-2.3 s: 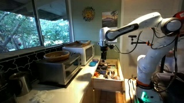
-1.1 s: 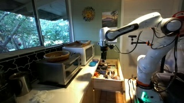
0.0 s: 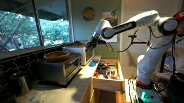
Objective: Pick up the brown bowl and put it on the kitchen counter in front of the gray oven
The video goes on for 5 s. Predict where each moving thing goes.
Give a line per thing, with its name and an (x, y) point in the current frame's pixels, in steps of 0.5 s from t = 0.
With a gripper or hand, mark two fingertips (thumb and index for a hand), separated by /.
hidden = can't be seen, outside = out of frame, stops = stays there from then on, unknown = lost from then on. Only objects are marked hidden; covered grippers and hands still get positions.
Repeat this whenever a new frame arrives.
brown woven bowl: (57, 56) (57, 56) (57, 56) (57, 56) (57, 56) (57, 56) (56, 57) (54, 54) (56, 53) (59, 55) (60, 59)
human hand: outside outside (171, 56)/(168, 59) (171, 57)/(168, 59) (171, 57)/(168, 60) (172, 58)/(169, 61) (173, 58)/(171, 61) (172, 48)/(170, 51) (172, 42)/(170, 45) (170, 44)/(168, 47) (168, 48)/(166, 51)
gripper: (91, 50)/(86, 51) (89, 49)/(84, 50) (82, 45)/(76, 43) (74, 49)/(67, 46) (75, 51)/(68, 49) (72, 53)/(66, 51) (69, 56)/(67, 56) (68, 55)/(68, 55) (70, 50)/(69, 50) (76, 56)/(75, 56) (76, 57)/(75, 57)

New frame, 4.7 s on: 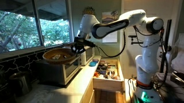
brown woven bowl: (60, 56) (61, 61) (68, 71) (77, 81) (84, 88) (88, 87) (88, 82) (91, 79) (92, 77) (94, 72) (91, 69)
gripper: (76, 57)/(75, 56) (77, 59)/(76, 59) (87, 71)/(87, 71) (91, 73)/(90, 73) (99, 83)/(99, 83) (102, 82)/(101, 82) (99, 78)/(99, 78) (105, 80)/(104, 80) (105, 78)/(104, 78) (105, 74)/(105, 74) (103, 71)/(103, 71)

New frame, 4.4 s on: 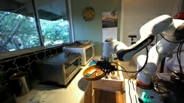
brown woven bowl: (94, 72) (92, 70) (89, 67) (88, 66) (90, 70) (94, 70) (93, 66) (90, 67) (90, 69) (90, 71) (89, 71)
human hand: outside outside outside outside outside (161, 58)/(159, 61) (160, 60)/(158, 63) (159, 61)/(157, 64) (159, 62)/(157, 64) (162, 57)/(160, 60) (171, 46)/(168, 50)
gripper: (105, 74)/(105, 74) (104, 72)/(103, 72) (99, 69)/(99, 69) (94, 72)/(94, 72) (96, 78)/(96, 77) (99, 75)/(99, 74) (98, 70)/(98, 70) (96, 71)/(95, 71) (95, 74)/(95, 73) (96, 75)/(93, 72) (96, 74)/(91, 69)

